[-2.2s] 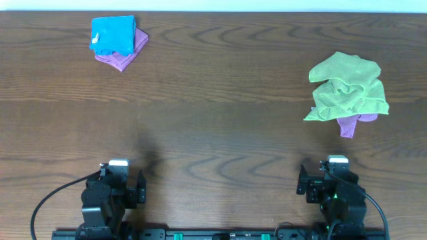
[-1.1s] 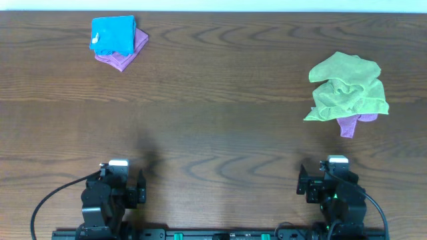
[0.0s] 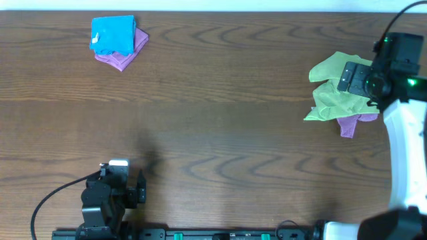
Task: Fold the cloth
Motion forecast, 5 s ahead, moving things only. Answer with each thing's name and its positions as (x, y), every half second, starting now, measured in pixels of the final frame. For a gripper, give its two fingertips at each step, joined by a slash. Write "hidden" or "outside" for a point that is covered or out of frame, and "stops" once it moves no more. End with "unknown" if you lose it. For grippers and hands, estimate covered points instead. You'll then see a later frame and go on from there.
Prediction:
green cloth: (344, 79) (344, 79) (345, 79) (345, 79) (344, 79) (320, 82) (242, 98) (225, 104) (207, 110) (199, 101) (198, 93)
robot's right gripper: (347, 76)/(385, 86) (351, 81)/(389, 81) (350, 85)/(382, 78) (365, 89)/(396, 83) (363, 85)/(384, 81) (347, 63)/(347, 63) (241, 79)/(241, 79) (208, 120)/(208, 120) (212, 95)/(212, 95) (211, 50)/(237, 31) (230, 70)/(261, 64)

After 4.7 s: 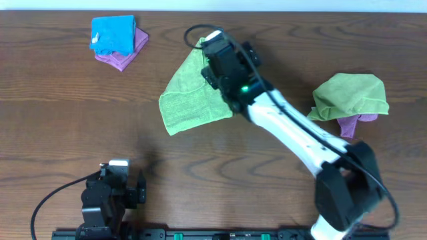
green cloth: (198, 93) (198, 93) (198, 93) (198, 93) (198, 93) (198, 90) (191, 80) (185, 76) (182, 76) stops
robot's left gripper: (107, 168)/(141, 172) (107, 168)/(141, 172) (120, 153)/(153, 160) (149, 115)/(175, 115) (164, 136)/(179, 115) (179, 127)/(187, 116) (170, 88)/(170, 87) (159, 73)/(159, 73) stops
robot's right gripper: (215, 66)/(245, 48) (231, 71)/(259, 68) (228, 83)/(252, 80) (228, 86)/(252, 83) (229, 88)/(253, 85) (229, 88)/(253, 86) (230, 103)/(254, 100) (198, 135)/(218, 117) (181, 129)/(200, 111) (182, 121)/(198, 110) (203, 107)/(204, 106)

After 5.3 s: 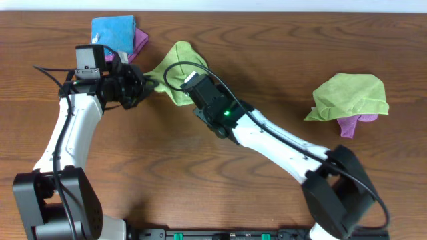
green cloth: (180, 75) (183, 88) (185, 90) (185, 91) (185, 91) (185, 91) (185, 91) (185, 89) (194, 77) (201, 64) (206, 60)
robot's left gripper: (159, 84)/(159, 83) (156, 111)/(157, 111) (153, 117)/(154, 116) (152, 117)/(153, 116) (152, 117)/(153, 116) (152, 117)/(153, 116) (152, 117)/(153, 116) (153, 114)/(154, 114) (160, 105)/(161, 104) (162, 53)/(162, 53) (169, 54)/(170, 54)
robot's right gripper: (210, 98)/(211, 96) (221, 118)/(233, 102) (226, 102)/(245, 100) (216, 111)/(234, 115) (214, 112)/(231, 117) (214, 110)/(229, 115) (213, 111)/(226, 116) (221, 110)/(221, 110) (238, 83)/(238, 83) (250, 36)/(250, 36) (262, 41)/(262, 41)

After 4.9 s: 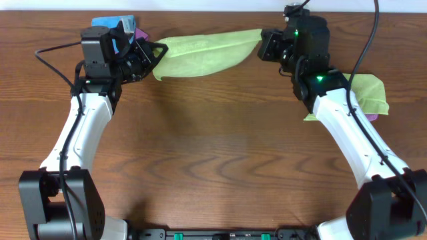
green cloth: (204, 54) (208, 76) (210, 95) (213, 109) (211, 115) (210, 107) (209, 104) (208, 103) stops
robot's left gripper: (168, 48)/(169, 48) (172, 85)/(173, 85) (172, 120)/(172, 120) (176, 141)/(176, 140) (174, 151)/(175, 151) (171, 120)/(171, 120) (172, 104)/(173, 104) (173, 97)/(174, 97) (165, 99)/(171, 97) (156, 94)/(173, 87) (149, 99)/(166, 92)
robot's right gripper: (263, 32)/(263, 32) (264, 71)/(264, 71) (266, 102)/(266, 102) (270, 134)/(270, 134) (269, 134)/(269, 134) (264, 109)/(264, 109) (261, 94)/(261, 94) (260, 90)/(260, 90) (258, 93)/(265, 93) (261, 96)/(272, 96) (262, 92)/(274, 91)

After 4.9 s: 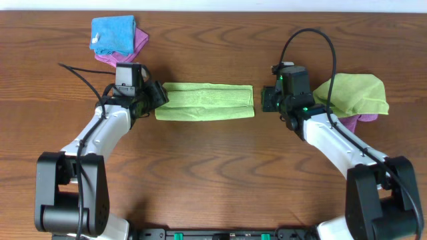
robot's left gripper: (150, 98)/(167, 91) (154, 101)/(166, 95) (157, 97)/(164, 93) (158, 97)/(161, 95) (161, 88)/(162, 88) (161, 77)/(162, 77) (163, 77)/(164, 76) (157, 83)/(171, 77) (154, 76)/(168, 70) (172, 82)/(175, 81) (179, 93)/(180, 93)
robot's right gripper: (262, 91)/(274, 91) (262, 93)/(274, 93) (262, 93)/(274, 93) (262, 93)/(274, 93) (263, 93)/(274, 93) (263, 93)/(274, 93) (263, 93)/(274, 93) (261, 94)/(273, 94) (258, 95)/(270, 95) (254, 99)/(268, 101) (247, 99)/(260, 103)

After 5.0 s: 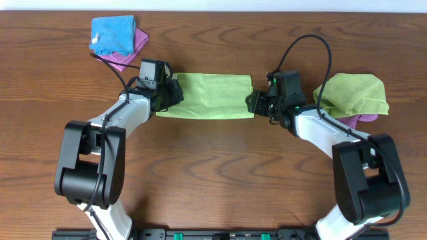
green cloth: (205, 96) (205, 96) (205, 96) (206, 97) (206, 97) (206, 97) (206, 99) (207, 101) (208, 107) (207, 112) (207, 112)
robot's left gripper: (179, 93)/(180, 93) (147, 101)/(161, 93) (154, 105)/(166, 97) (162, 104)/(166, 102) (165, 103)/(165, 103) (165, 103)/(165, 103) (166, 107)/(167, 106) (163, 107)/(164, 106) (163, 114)/(164, 114) (158, 117)/(165, 114) (160, 112)/(162, 111)
robot's right gripper: (247, 99)/(260, 103) (244, 104)/(256, 108) (244, 106)/(256, 110) (245, 108)/(256, 112) (245, 109)/(257, 113) (247, 111)/(250, 112) (250, 115)/(250, 115) (251, 111)/(251, 111) (255, 121)/(255, 121) (256, 133)/(263, 133) (253, 128)/(267, 128)

